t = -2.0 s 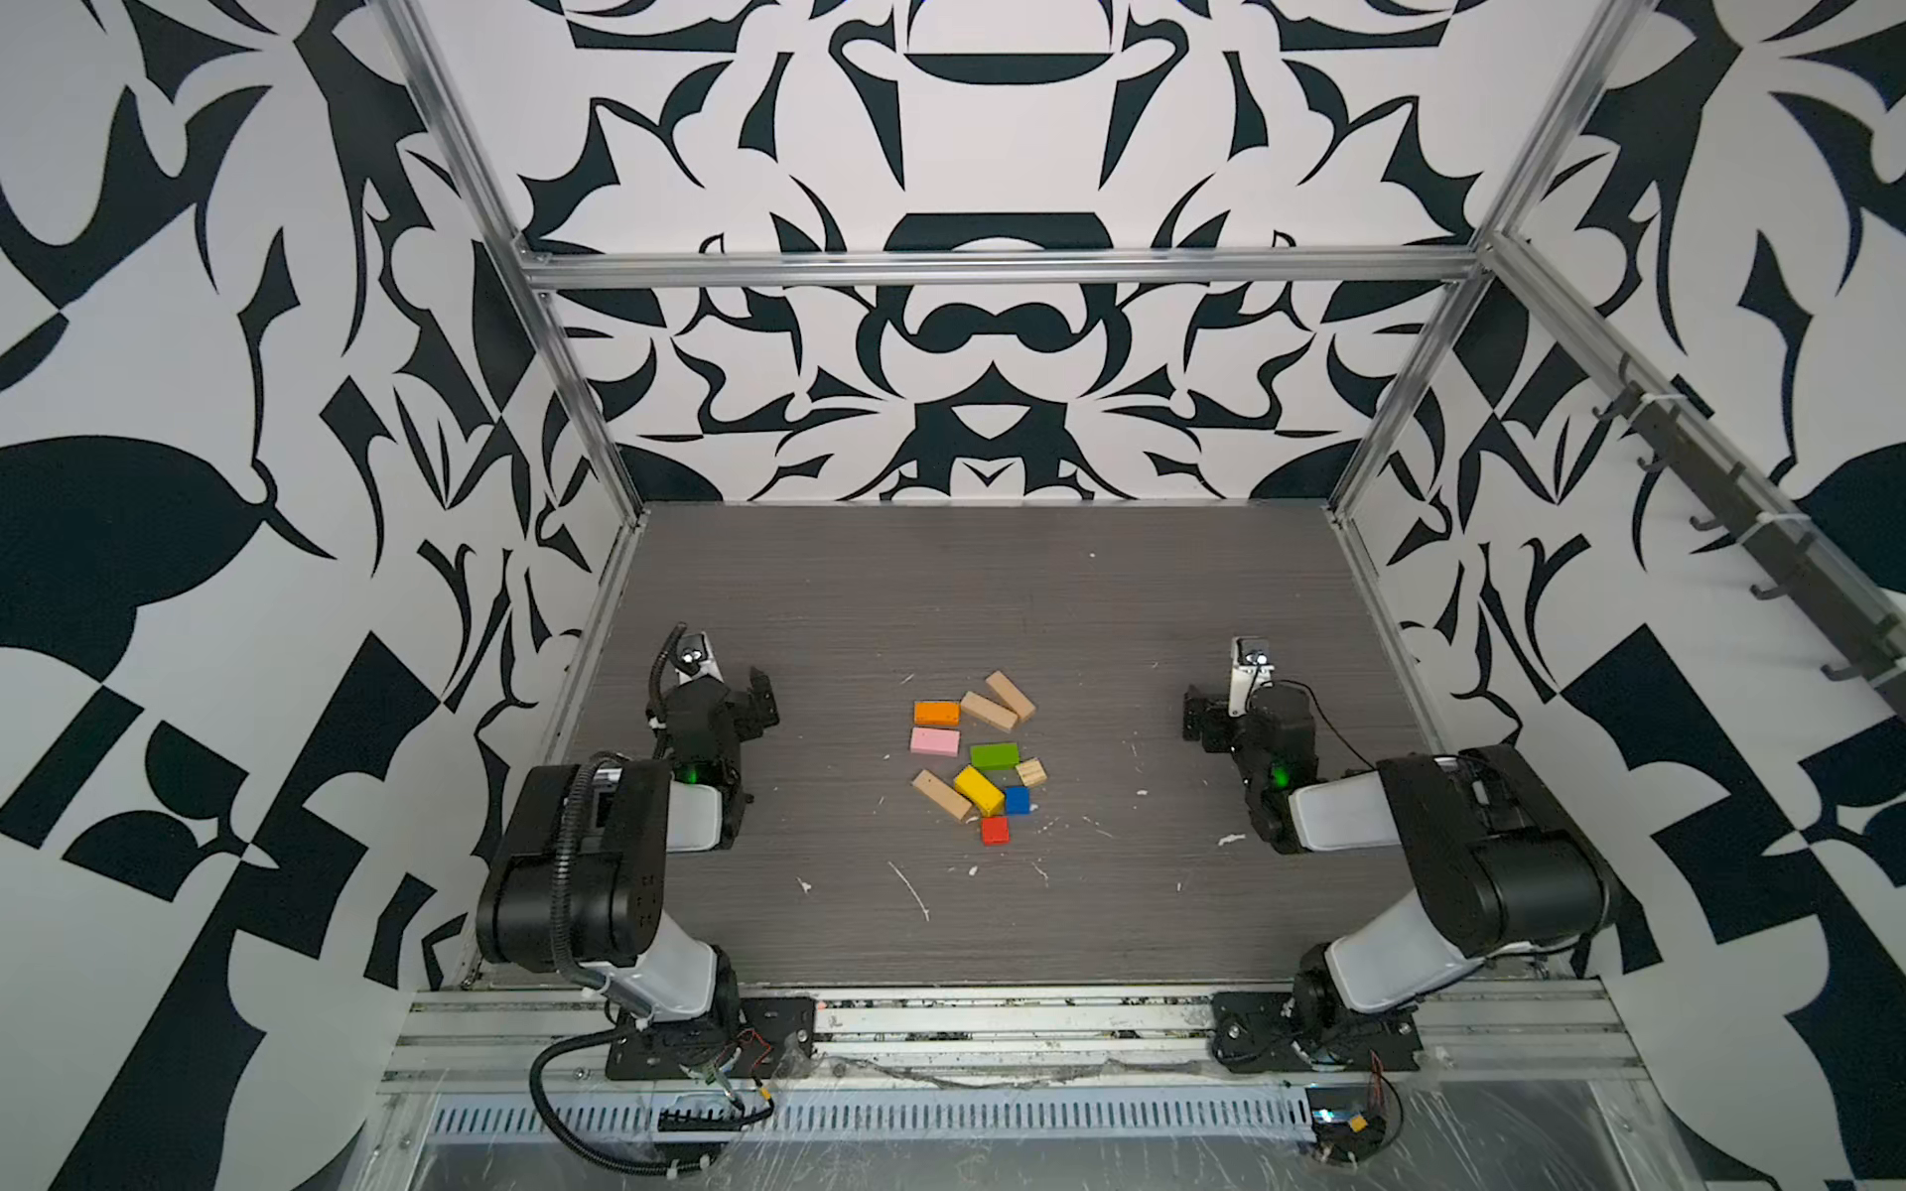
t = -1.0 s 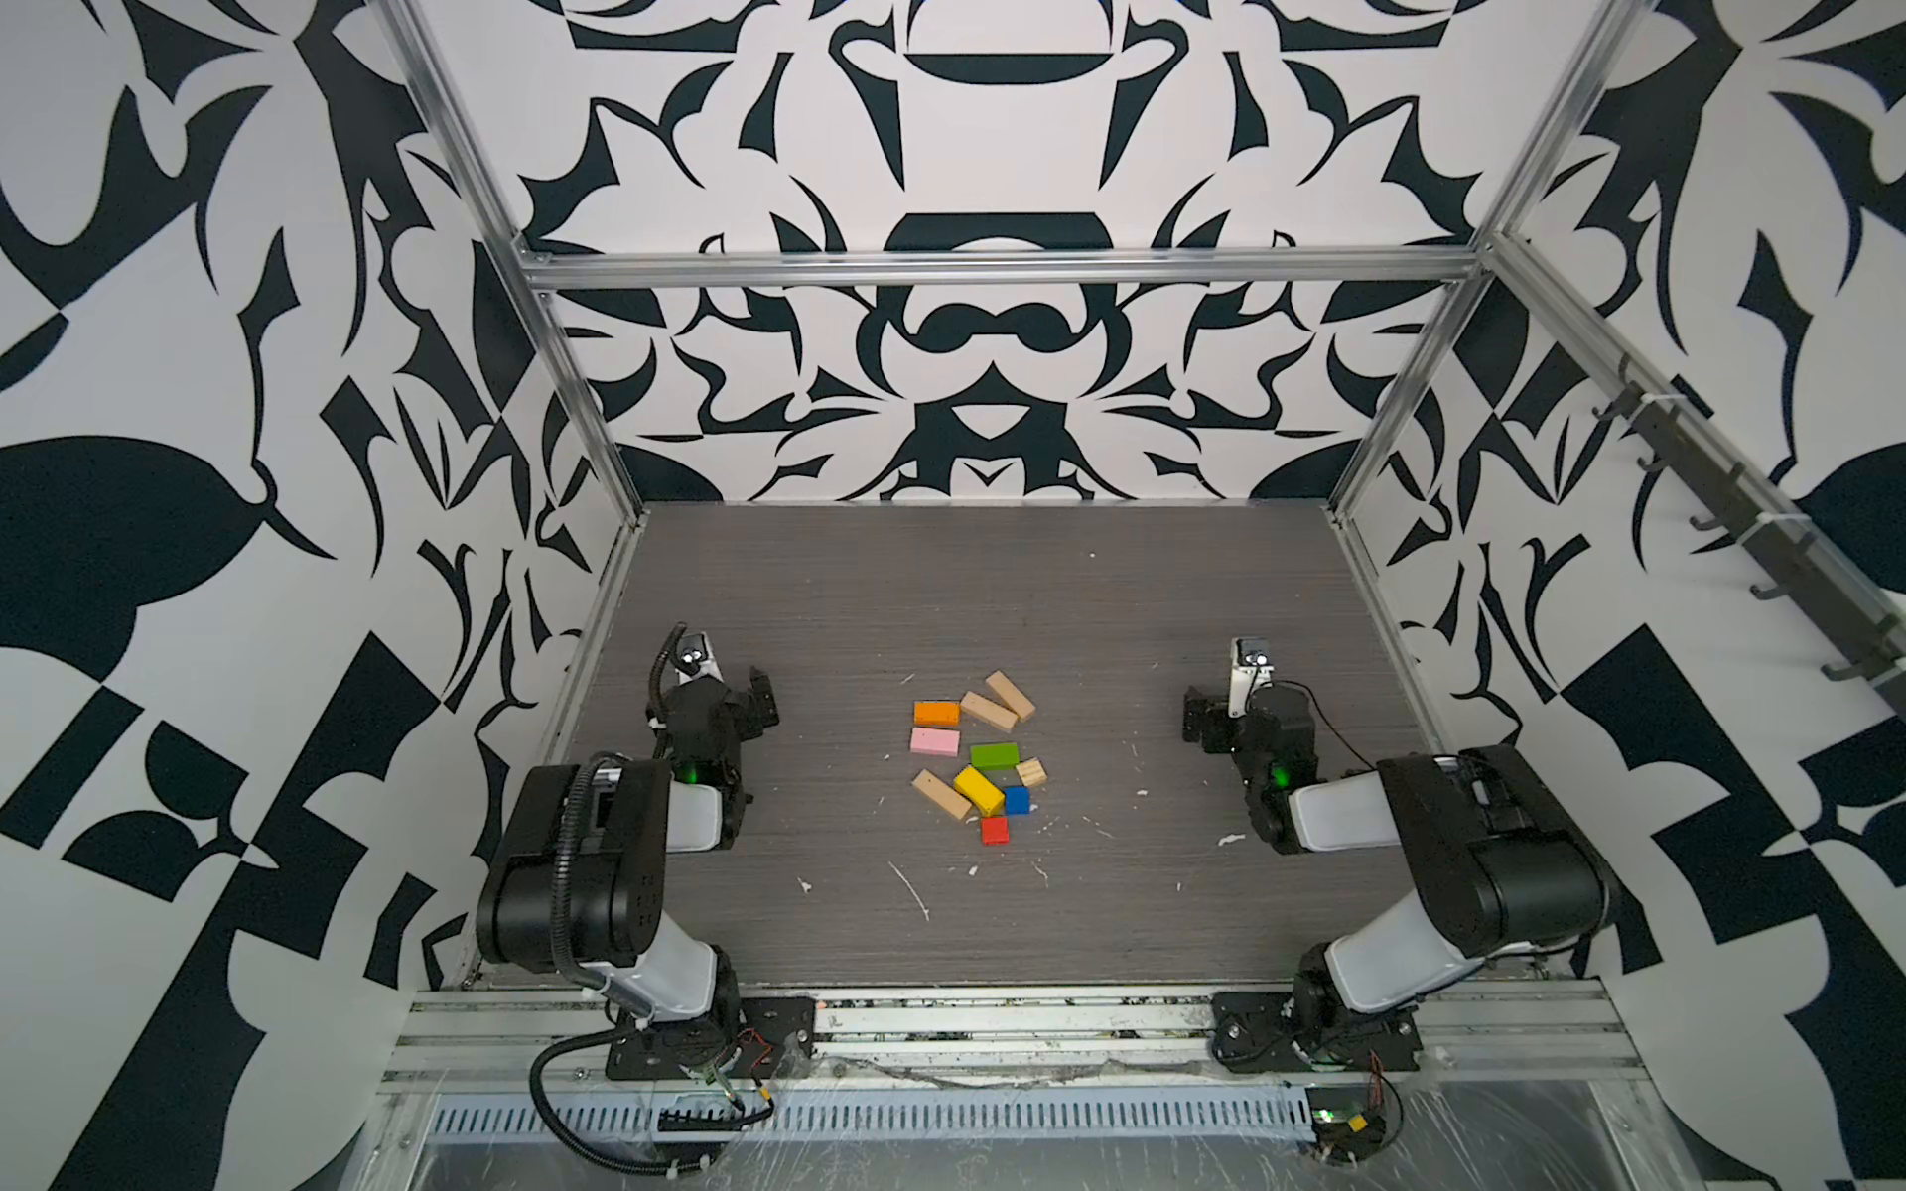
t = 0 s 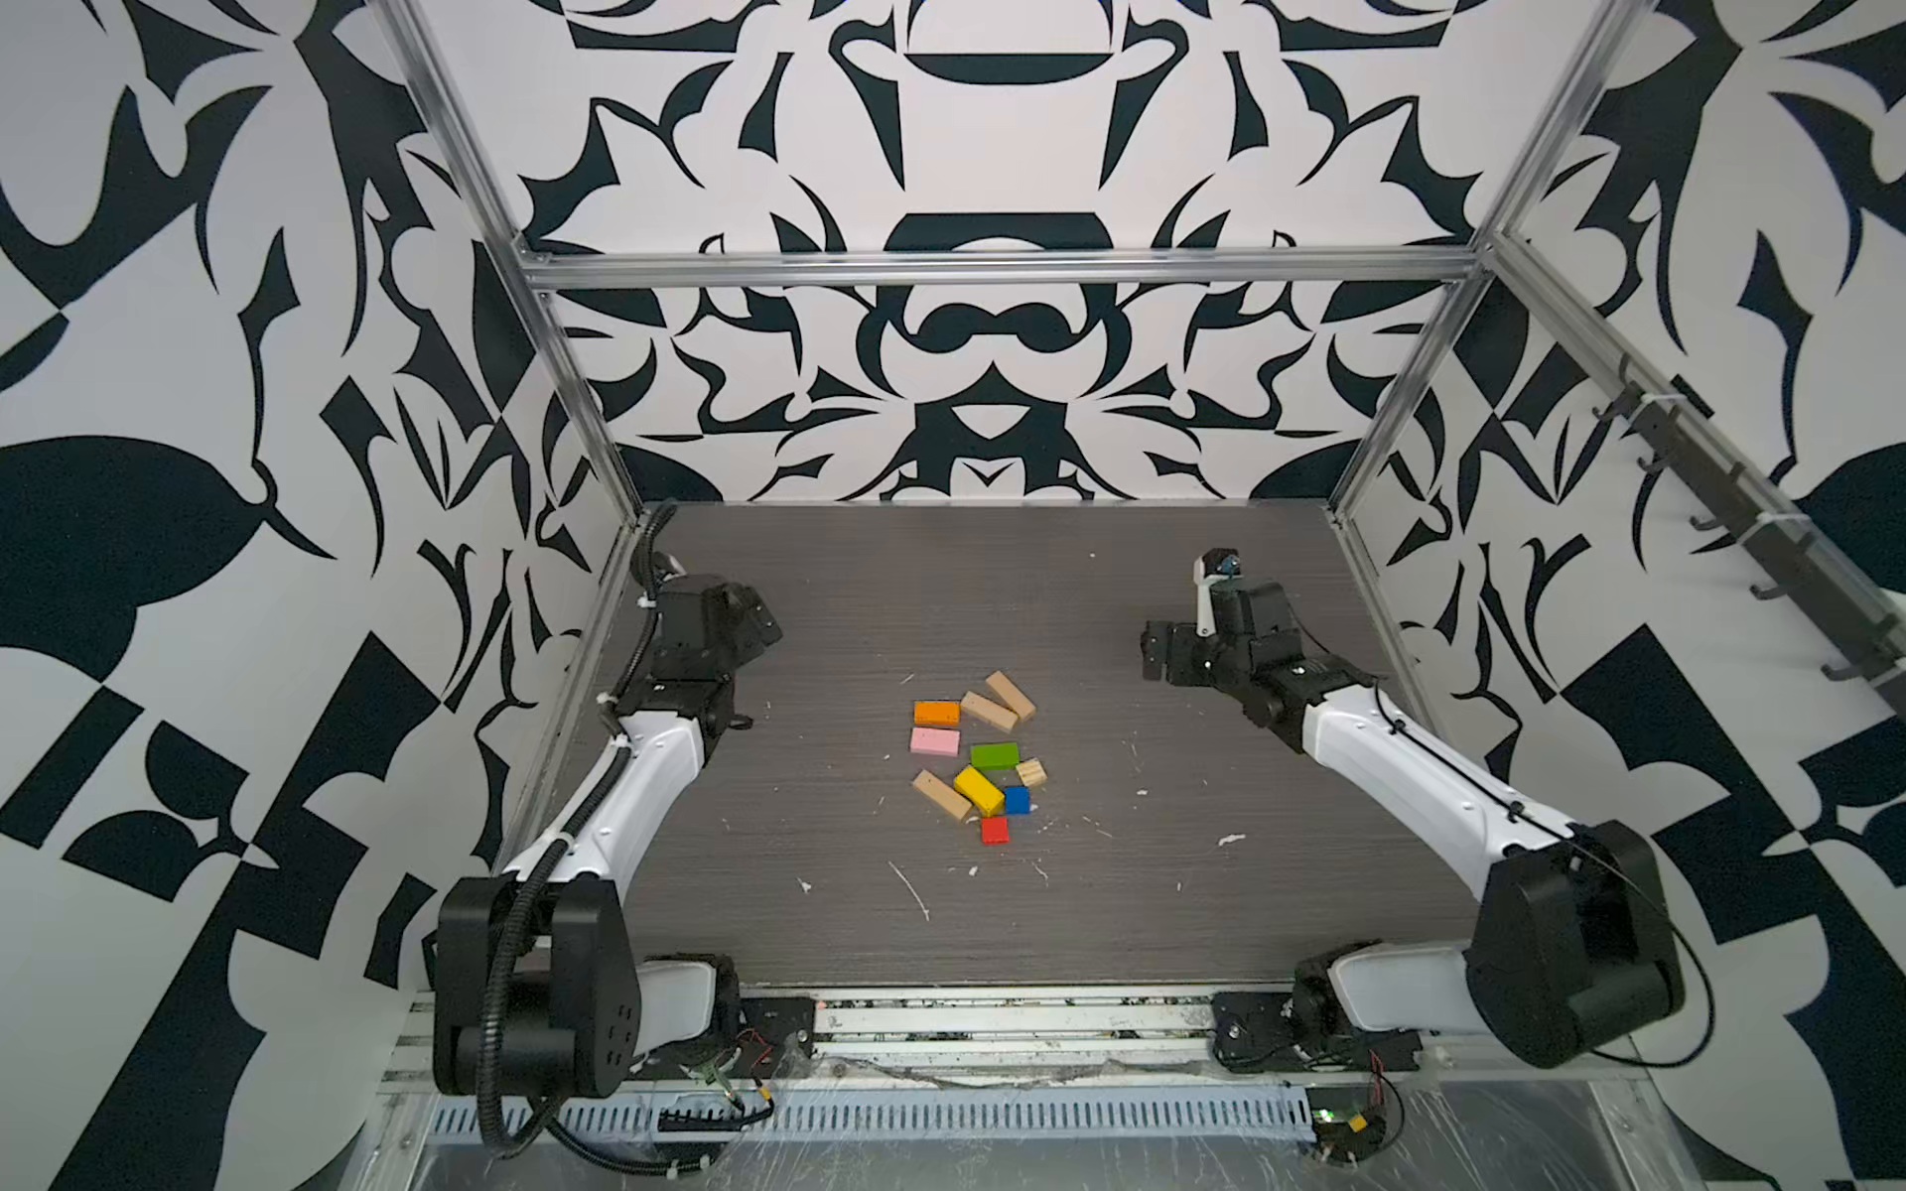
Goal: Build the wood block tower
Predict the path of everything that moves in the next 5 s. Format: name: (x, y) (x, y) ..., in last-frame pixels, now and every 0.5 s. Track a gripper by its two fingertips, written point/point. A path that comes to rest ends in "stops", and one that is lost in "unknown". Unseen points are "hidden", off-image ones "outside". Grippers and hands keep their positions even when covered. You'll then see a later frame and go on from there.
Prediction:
robot's left gripper: (686, 641)/(756, 602) (827, 638)/(895, 620) (912, 637)/(976, 650) (965, 655)/(1016, 692) (981, 663)/(1023, 706) (994, 666)/(1035, 710) (987, 666)/(1040, 707) (983, 677)/(1038, 711) (984, 677)/(1033, 698) (980, 668)/(1033, 677) (973, 662)/(1025, 664)
robot's right gripper: (1144, 640)/(1219, 643) (1126, 702)/(1196, 712) (1103, 736)/(1164, 752) (1097, 736)/(1156, 757) (1103, 735)/(1163, 756) (1104, 735)/(1164, 757) (1105, 735)/(1165, 757) (1107, 737)/(1168, 759) stops

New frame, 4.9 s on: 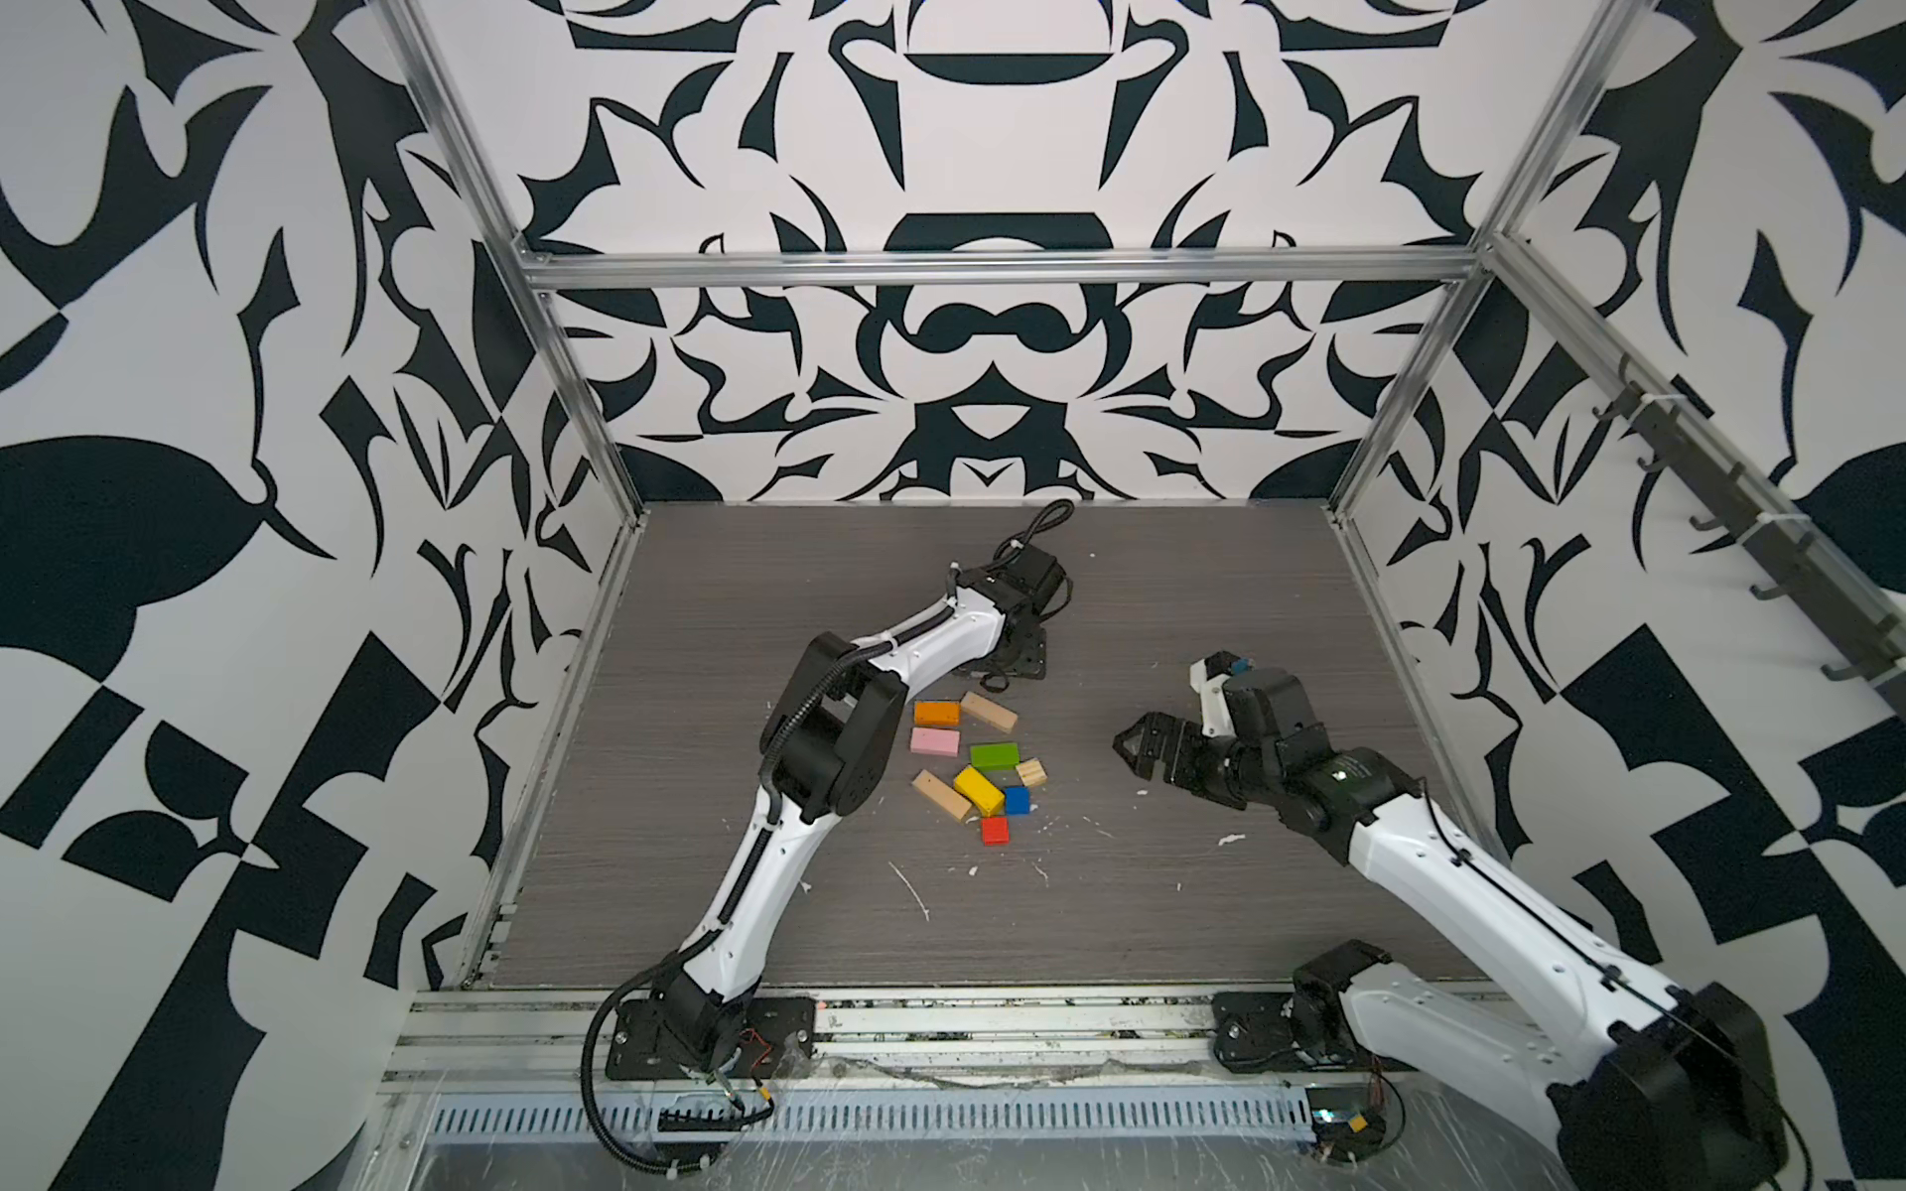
robot's left gripper: (973, 662)/(1026, 664) (971, 662)/(1024, 664) (962, 662)/(1028, 664) (963, 662)/(1030, 668) (967, 645)/(1035, 664) (957, 689)/(1017, 720) (963, 694)/(1021, 721) (962, 697)/(1018, 724) (963, 694)/(1018, 718) (964, 701)/(1017, 717) (967, 698)/(1023, 700)

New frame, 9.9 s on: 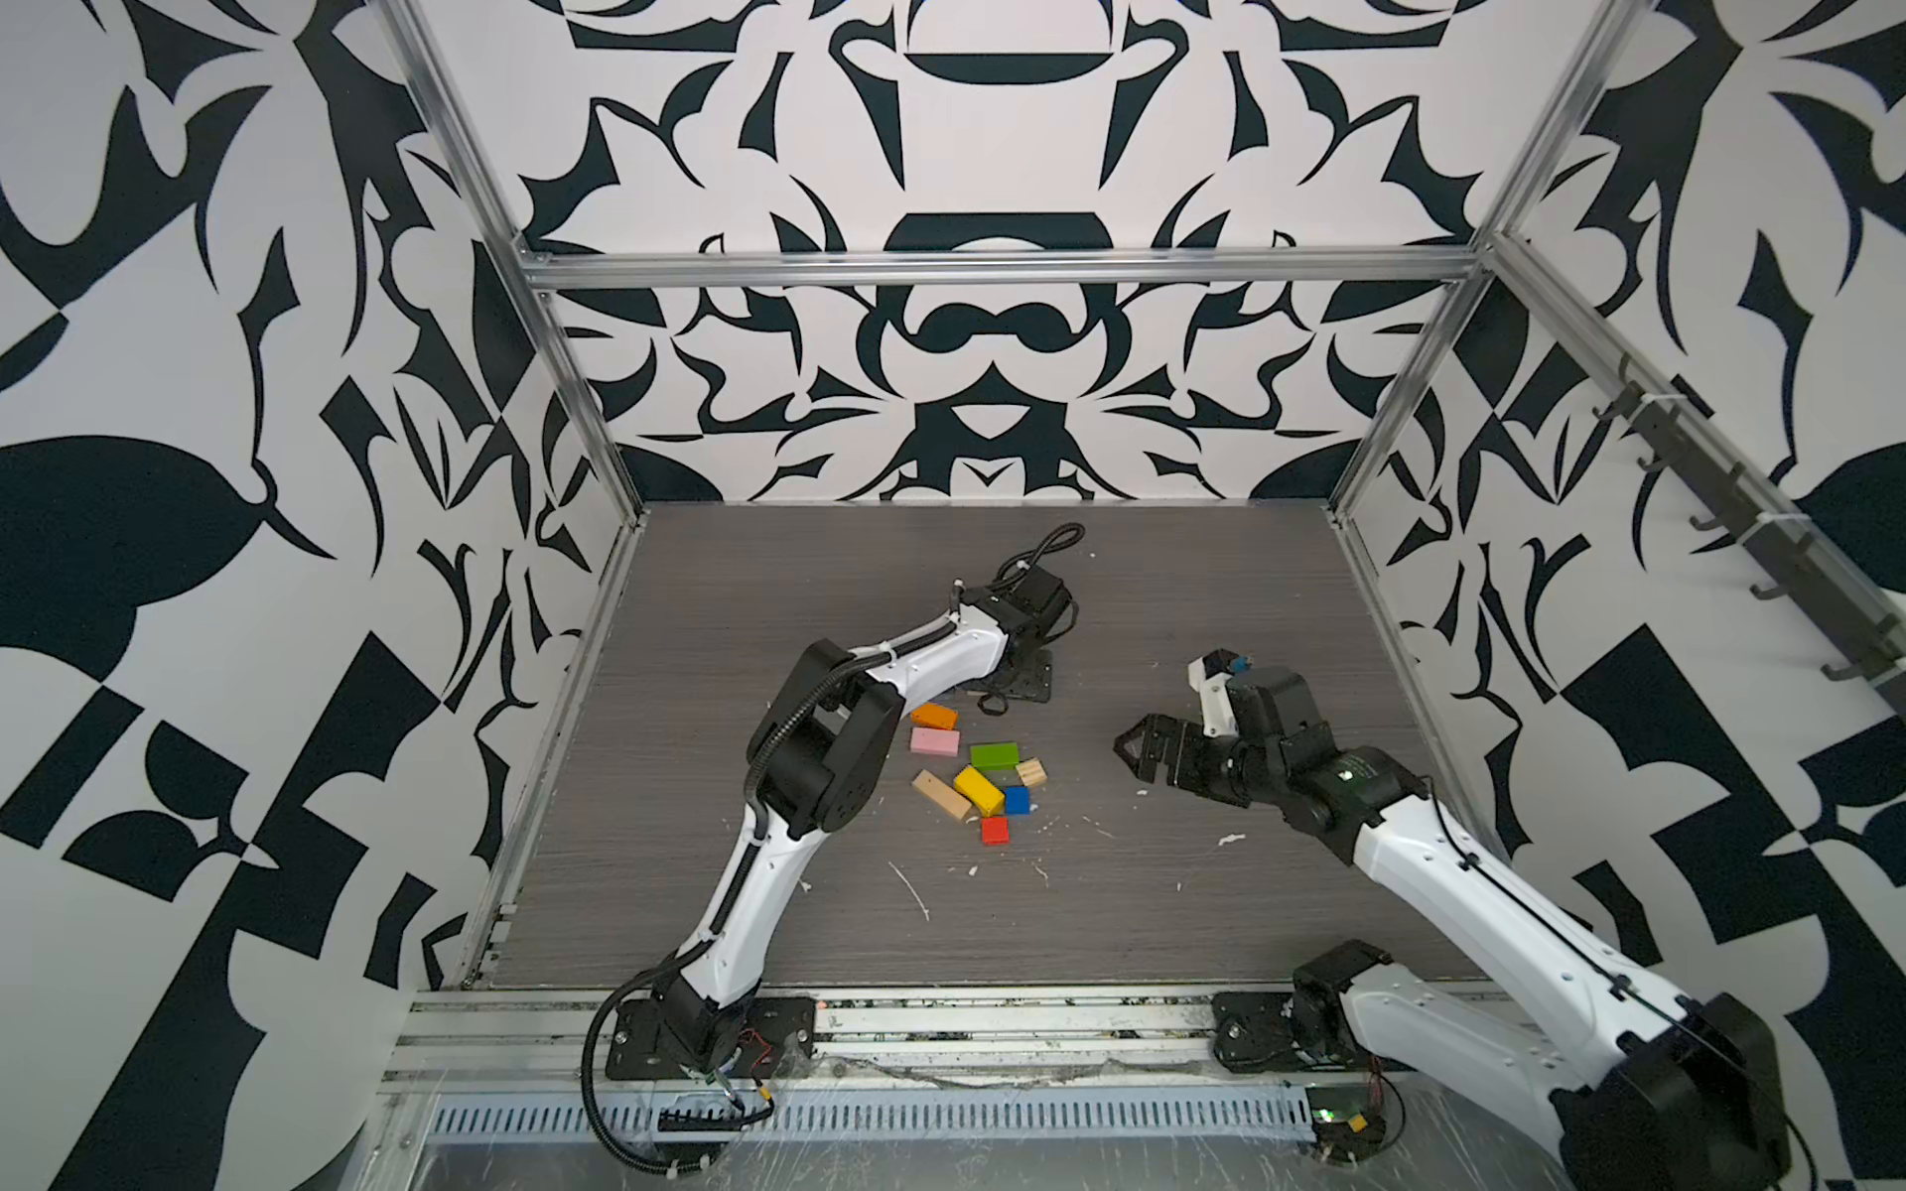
robot's left gripper: (959, 677)/(1027, 684) (961, 657)/(1032, 669) (940, 705)/(1013, 725) (907, 754)/(978, 781) (904, 770)/(971, 802) (909, 776)/(973, 810) (914, 772)/(975, 806) (922, 778)/(980, 813) (919, 781)/(974, 811) (917, 786)/(972, 809) (905, 796)/(965, 810)

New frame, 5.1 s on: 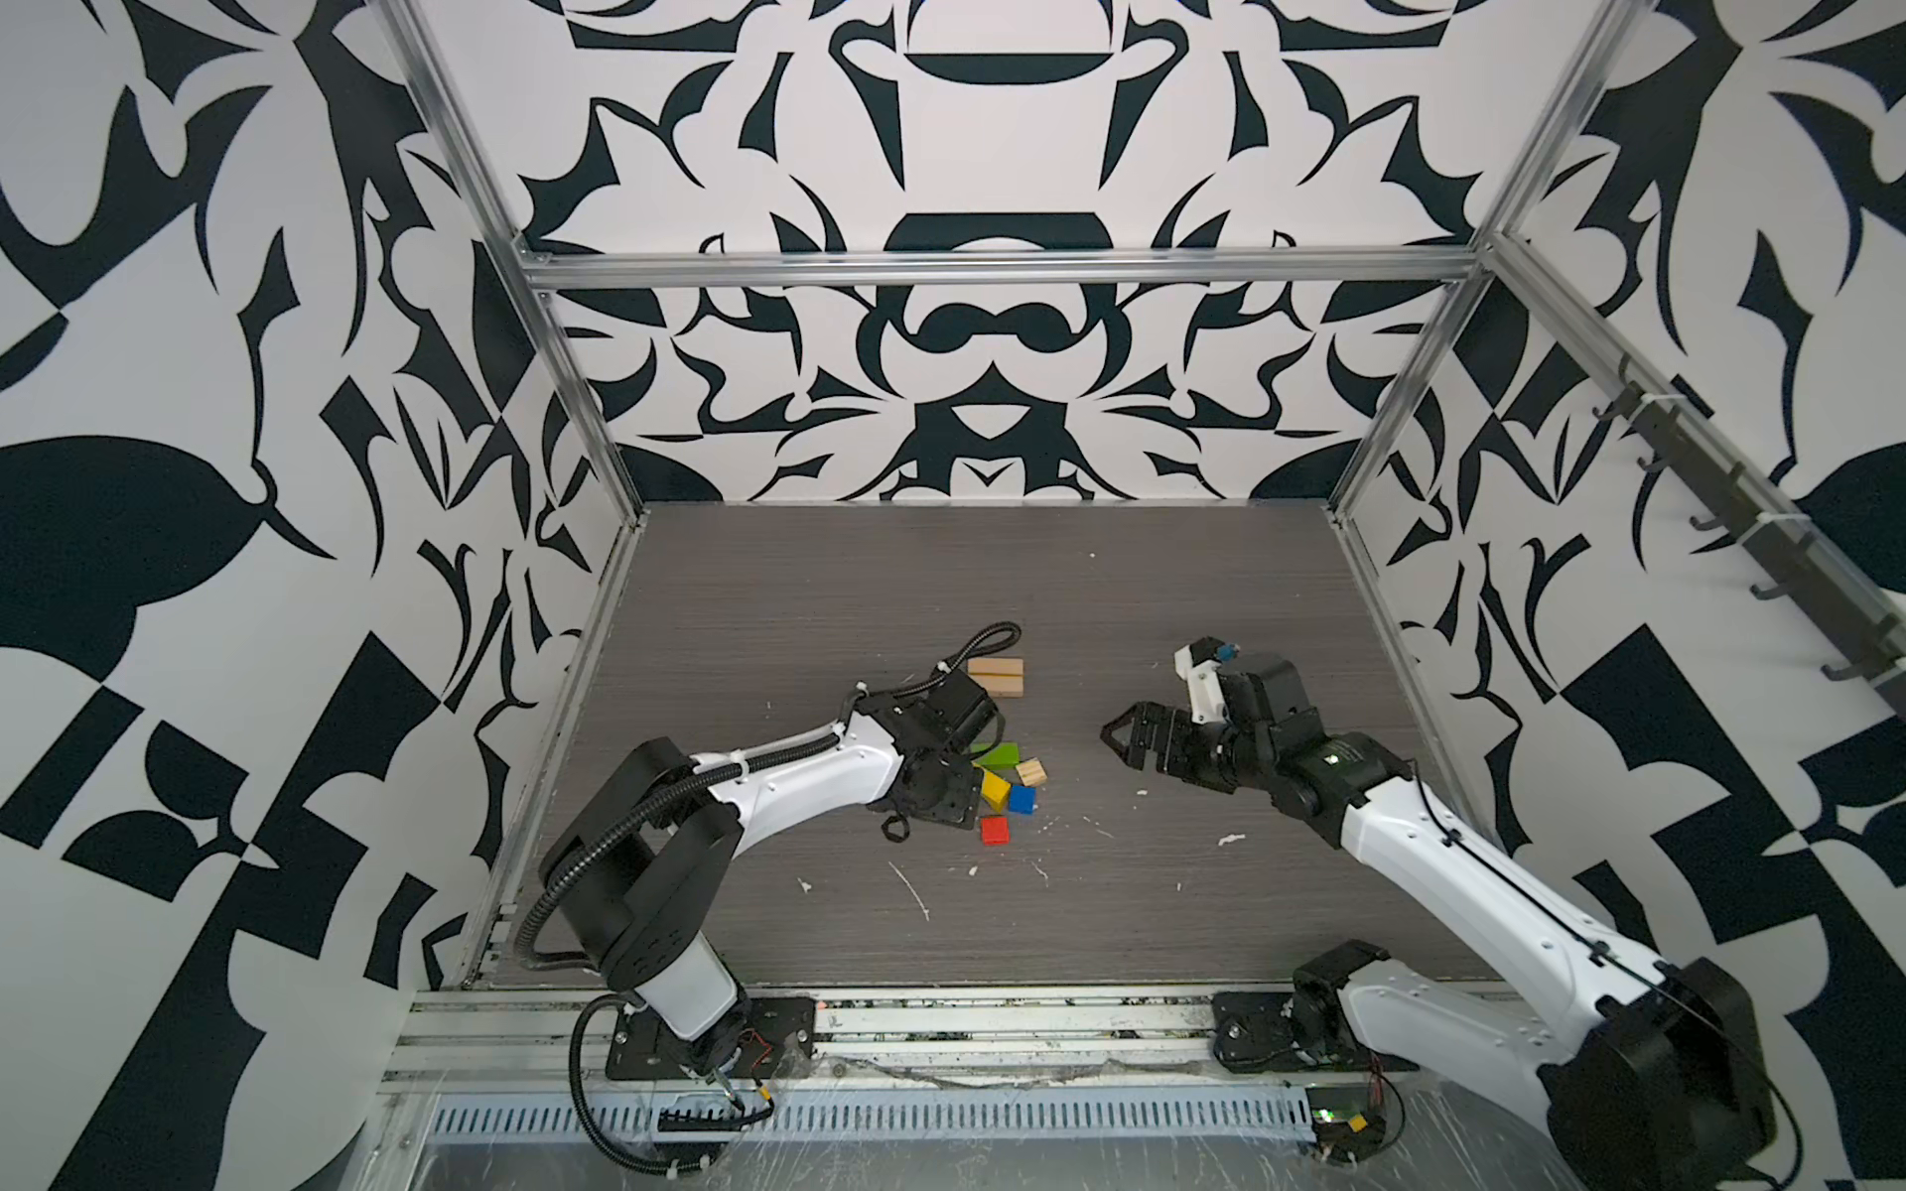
robot's left gripper: (904, 796)/(964, 808) (926, 759)/(988, 767) (958, 729)/(1018, 736) (964, 713)/(1023, 719) (960, 709)/(1017, 712) stops

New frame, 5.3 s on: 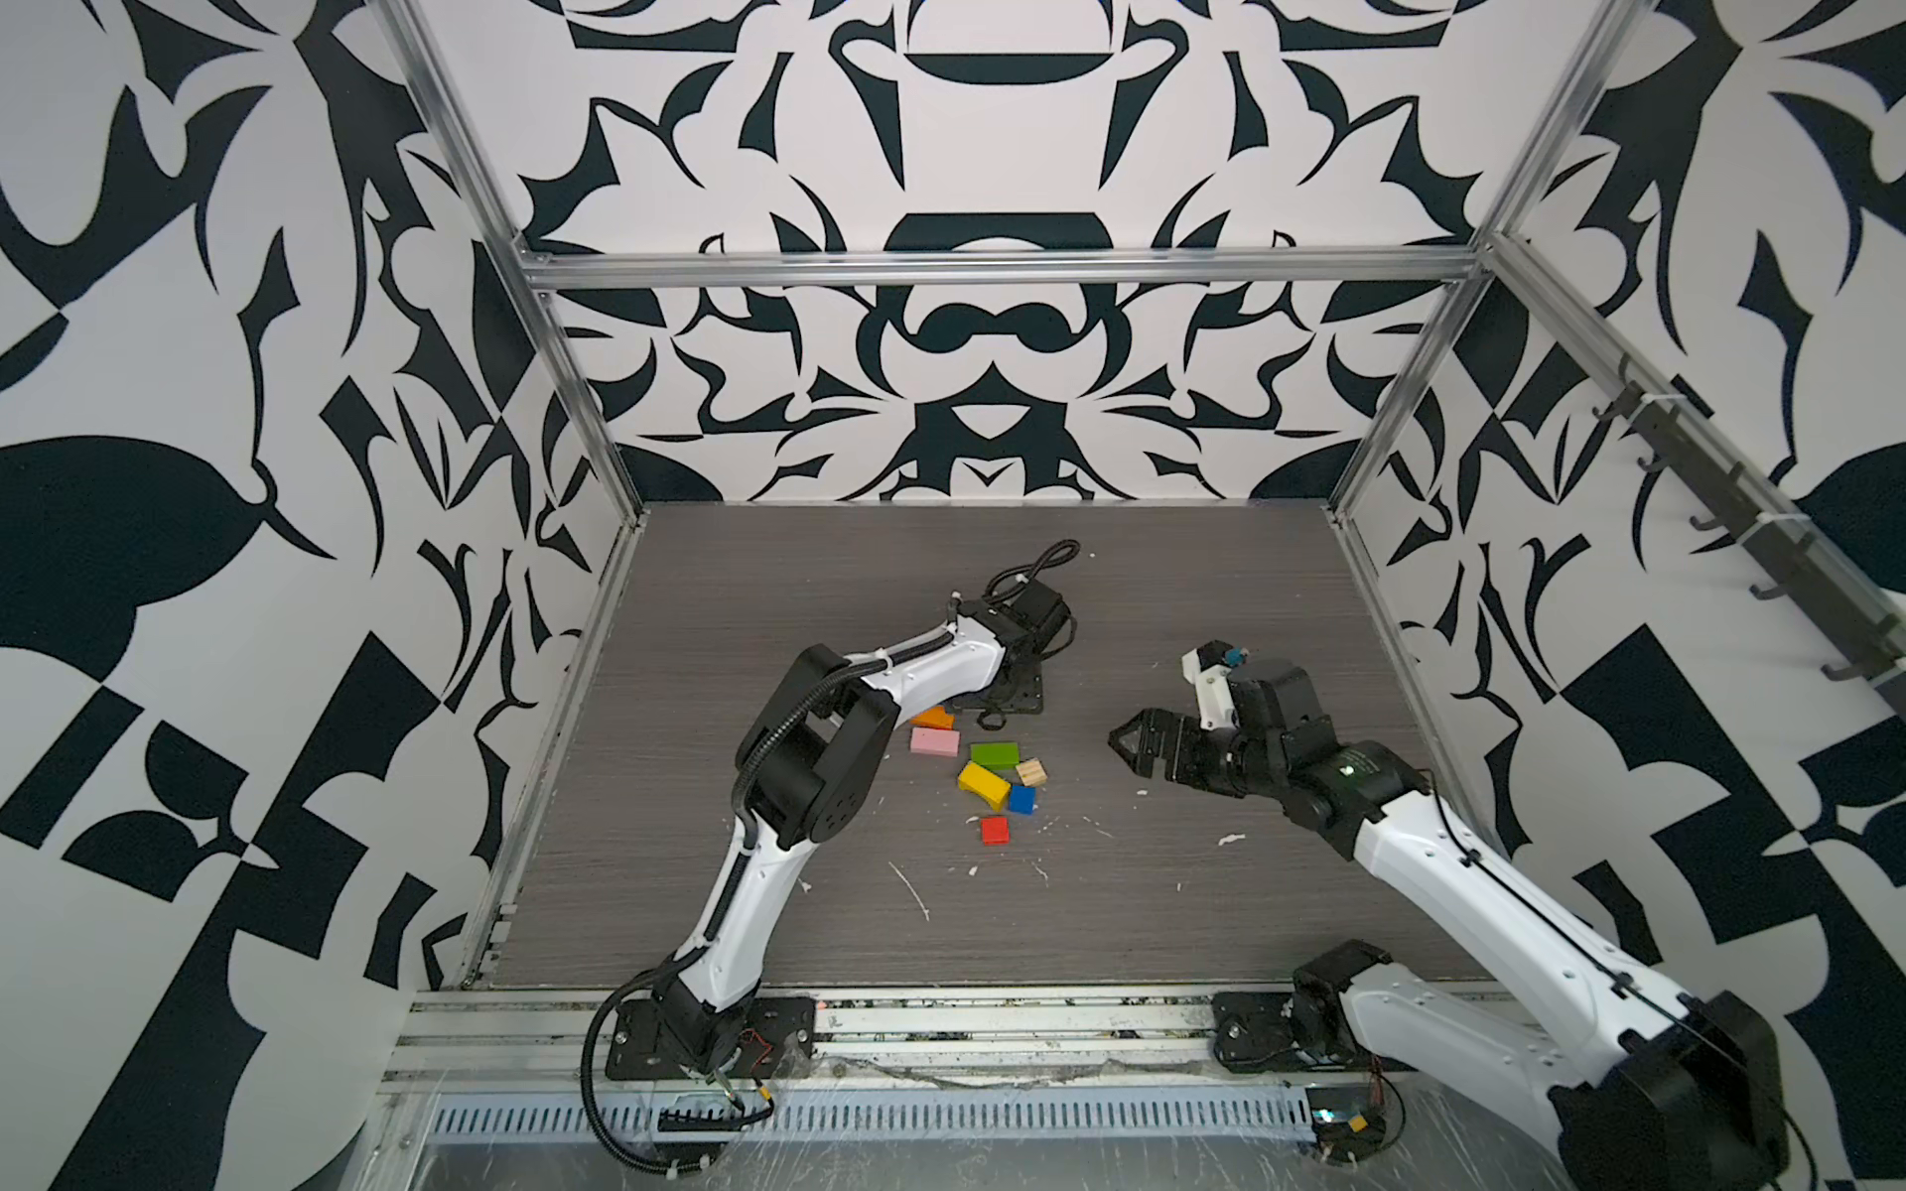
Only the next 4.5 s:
robot's left gripper: (963, 698)/(1018, 698) (961, 698)/(1019, 698) (956, 698)/(1025, 698) (959, 697)/(1029, 697) (955, 667)/(1028, 665) (926, 675)/(993, 659) (942, 664)/(998, 639) (950, 674)/(1004, 646) stops
robot's right gripper: (1111, 739)/(1173, 755) (1111, 741)/(1173, 756) (1111, 741)/(1174, 757) (1109, 745)/(1172, 759) (1089, 765)/(1157, 768) (1056, 750)/(1128, 744) (1030, 727)/(1100, 722) (1019, 720)/(1089, 716) stops

